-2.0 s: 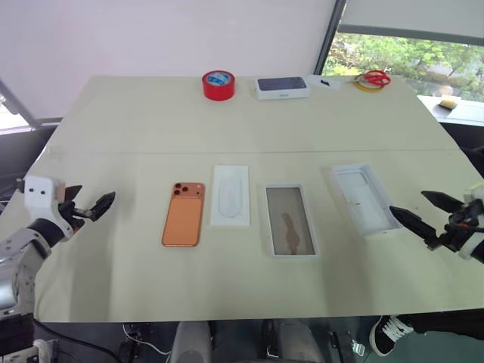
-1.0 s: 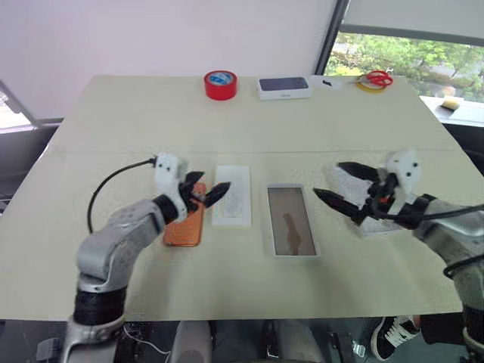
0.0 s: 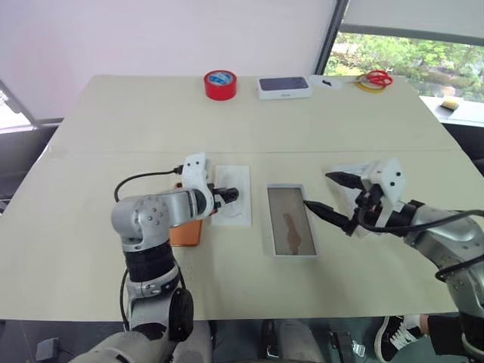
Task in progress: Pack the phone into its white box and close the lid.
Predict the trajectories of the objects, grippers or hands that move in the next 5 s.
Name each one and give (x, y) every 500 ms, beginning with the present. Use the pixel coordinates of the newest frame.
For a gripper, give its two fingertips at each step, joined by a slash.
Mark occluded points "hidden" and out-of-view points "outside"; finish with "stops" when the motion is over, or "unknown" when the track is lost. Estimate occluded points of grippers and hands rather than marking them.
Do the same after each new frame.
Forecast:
white insert tray: (231, 195) (237, 195) (232, 185) (227, 170) (236, 173) (244, 175) (258, 191) (268, 194) (269, 194) (268, 191) (265, 191)
white box base: (291, 220) (291, 220) (291, 220) (290, 219) (279, 207) (268, 194) (268, 194) (268, 194) (268, 194) (268, 192) (265, 191)
left gripper: (237, 193)/(228, 197) (232, 200)/(225, 197) (222, 188)/(219, 185) (214, 172)/(211, 172) (223, 176)/(220, 174) (232, 180)/(229, 175) (247, 190)/(243, 185) (246, 174)/(238, 172) (216, 196)/(195, 182) (208, 208)/(190, 192) (175, 191)/(156, 187)
right gripper: (303, 201)/(325, 175) (300, 231)/(316, 199) (290, 275)/(296, 235) (281, 257)/(286, 252) (290, 237)/(295, 225) (298, 217)/(303, 197) (296, 215)/(302, 199) (289, 200)/(291, 194) (270, 184)/(268, 179) (258, 181)/(257, 177) (234, 190)/(232, 188)

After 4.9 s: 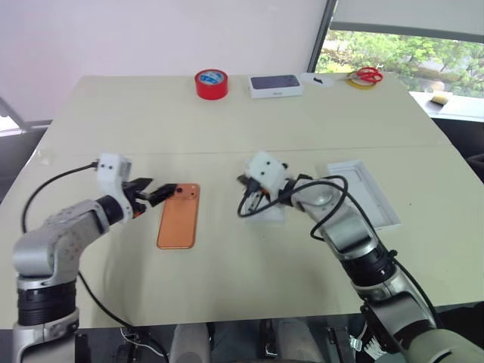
orange phone: (180, 216) (182, 215) (192, 213) (195, 212) (195, 209) (204, 186) (259, 187) (270, 188) (271, 189) (272, 191) (272, 193)
left gripper: (177, 185)/(153, 179) (175, 210)/(170, 213) (200, 215)/(191, 221) (206, 217)/(198, 222) (200, 214)/(195, 217) (206, 190)/(202, 193) (261, 190)/(256, 193) (271, 190)/(267, 193) (260, 188)/(257, 191) (239, 185)/(237, 188) (239, 188)/(237, 190)
right gripper: (239, 180)/(237, 178) (217, 221)/(216, 218) (214, 221)/(214, 217) (211, 221)/(211, 217) (213, 215)/(213, 212) (245, 191)/(246, 189) (305, 192)/(306, 191) (316, 195)/(318, 193) (313, 196)/(314, 194) (310, 195)/(312, 194) (303, 194)/(304, 192)

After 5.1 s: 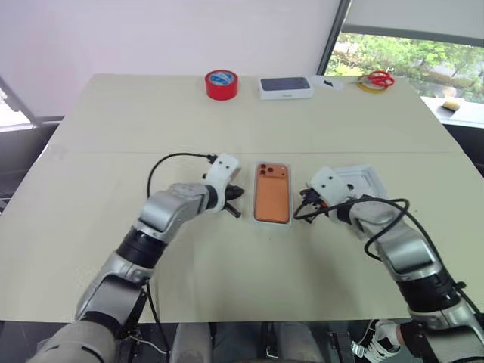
orange phone: (272, 193) (292, 207) (314, 227) stops
white box base: (272, 194) (292, 208) (314, 228) stops
white box lid with phone picture: (368, 199) (370, 200) (374, 203) (374, 203) (374, 203) (371, 185) (351, 158) (280, 205) (287, 222) (306, 227) (304, 228)
left gripper: (245, 191)/(243, 192) (271, 207)/(269, 209) (286, 222)/(284, 224) (278, 218)/(276, 219) (273, 210)/(270, 212) (266, 205)/(264, 206) (258, 197)/(255, 198) (248, 187)/(246, 188) (276, 204)/(273, 205) (292, 210)/(290, 212) (281, 221)/(279, 222)
right gripper: (300, 194)/(301, 191) (313, 210)/(314, 208) (339, 228)/(344, 221) (350, 226)/(364, 209) (345, 212)/(354, 204) (345, 186)/(348, 184) (335, 156)/(338, 154) (270, 198)/(274, 197) (289, 193)/(294, 191) (335, 195)/(338, 193) (342, 210)/(344, 208)

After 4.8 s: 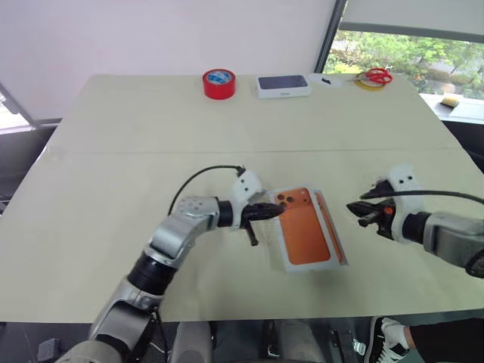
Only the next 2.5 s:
white box lid with phone picture: (304, 228) (304, 228) (320, 227) (322, 228) (320, 228) (318, 228)
left gripper: (284, 209)/(282, 211) (277, 237)/(275, 239) (292, 223)/(290, 224) (292, 207)/(290, 208) (289, 200)/(287, 202) (266, 181)/(264, 182)
right gripper: (346, 206)/(349, 204) (335, 216)/(337, 215) (341, 221)/(343, 219) (348, 225)/(349, 224) (342, 229)/(344, 228) (346, 204)/(348, 203)

